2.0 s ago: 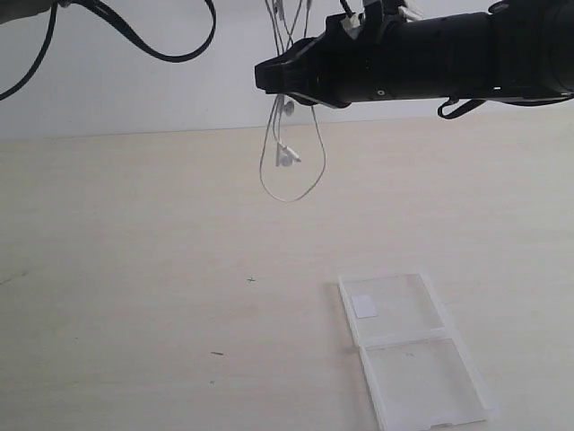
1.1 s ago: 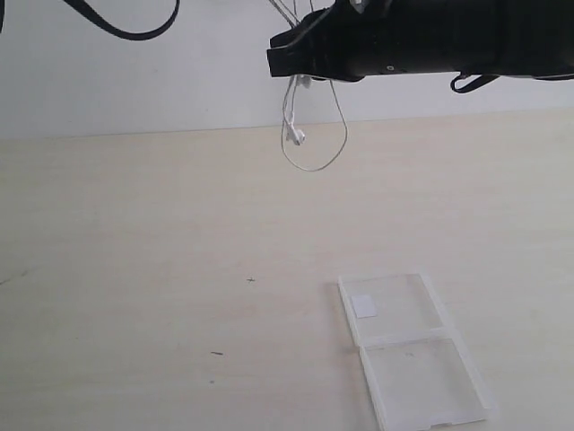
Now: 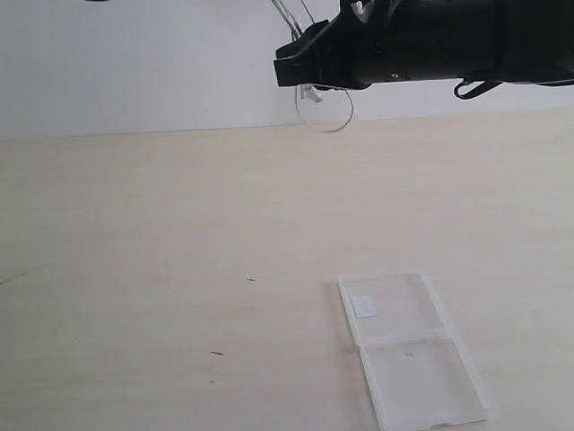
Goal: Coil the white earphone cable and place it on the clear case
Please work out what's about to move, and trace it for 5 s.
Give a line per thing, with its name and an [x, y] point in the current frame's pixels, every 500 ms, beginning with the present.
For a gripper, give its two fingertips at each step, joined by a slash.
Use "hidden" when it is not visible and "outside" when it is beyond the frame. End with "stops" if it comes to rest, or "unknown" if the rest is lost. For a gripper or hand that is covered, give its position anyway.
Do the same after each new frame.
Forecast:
white earphone cable: [309, 54] [279, 49] [260, 69] [241, 88] [244, 83] [268, 85] [278, 82] [304, 75] [314, 71] [331, 69] [351, 66]
robot's left gripper: outside outside outside outside outside outside outside outside outside [216, 12]/[216, 12] [298, 96]/[301, 97]
robot's right gripper: [276, 63]/[291, 58] [273, 67]/[283, 63] [243, 76]/[281, 61] [232, 79]/[278, 61] [226, 85]/[272, 68] [222, 79]/[272, 64] [223, 73]/[269, 61] [248, 62]/[250, 62] [268, 66]/[270, 65] outside outside

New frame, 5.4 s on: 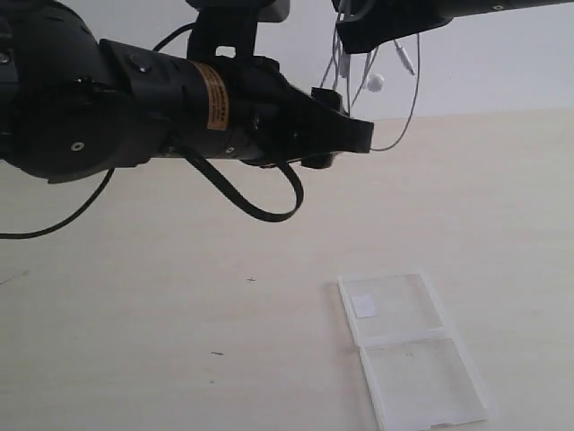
white earphone cable: [368, 65] [363, 65] [370, 76] [357, 85] [399, 85] [471, 110] [491, 184] [529, 292] [511, 334] [489, 366] [450, 365]
robot's left gripper: [309, 130]/[367, 141] [290, 104]/[352, 124] [284, 92]/[347, 112] [255, 115]/[284, 127] [150, 135]/[150, 135] [166, 221]/[166, 221] [178, 240]/[178, 240] [203, 250]/[203, 250] [214, 245]/[214, 246] [217, 244]/[218, 244] [226, 256]/[226, 257]
robot's right gripper: outside [333, 17]/[335, 15] [341, 51]/[342, 50] [340, 64]/[342, 62] [386, 50]/[388, 48] [466, 85]/[468, 83] [519, 173]/[521, 171] [550, 294]/[552, 292] [513, 322]/[516, 321] [496, 368]/[498, 367] [451, 348]/[454, 348]

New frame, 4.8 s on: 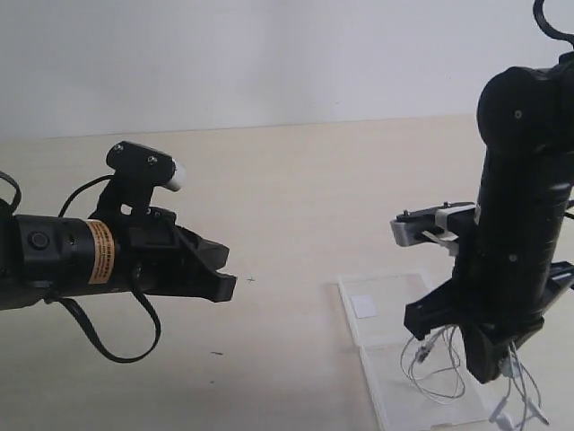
white earphone cable: [471, 375] [419, 348] [420, 341] stops
clear plastic case: [413, 351] [413, 351] [419, 351] [430, 361] stops
robot's left gripper: [225, 257]/[225, 257] [226, 256]/[227, 256] [226, 256]/[227, 256] [226, 256]/[227, 257] [223, 258]/[224, 258] [179, 235]/[180, 235] [161, 221]/[162, 221] stops
robot's right gripper: [480, 381]/[482, 380] [410, 344]/[412, 343] [382, 347]/[425, 336] [391, 330]/[439, 316] [417, 286]/[470, 266] [464, 211]/[464, 211] [485, 49]/[486, 49] outside outside outside outside

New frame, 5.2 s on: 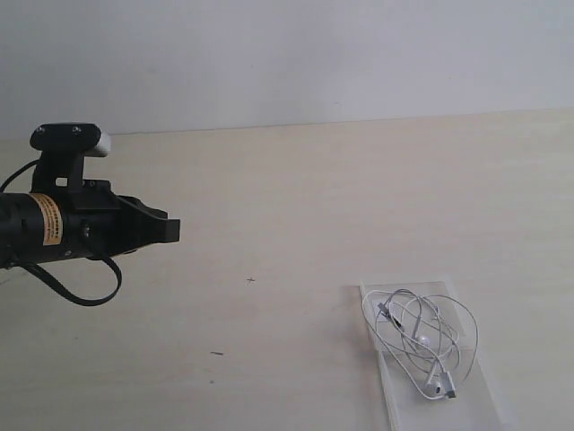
robot's left gripper: [162, 221]/[162, 221] [162, 221]/[162, 221] [162, 221]/[162, 221] [162, 221]/[162, 221] [78, 76]/[79, 76] outside outside outside outside outside outside

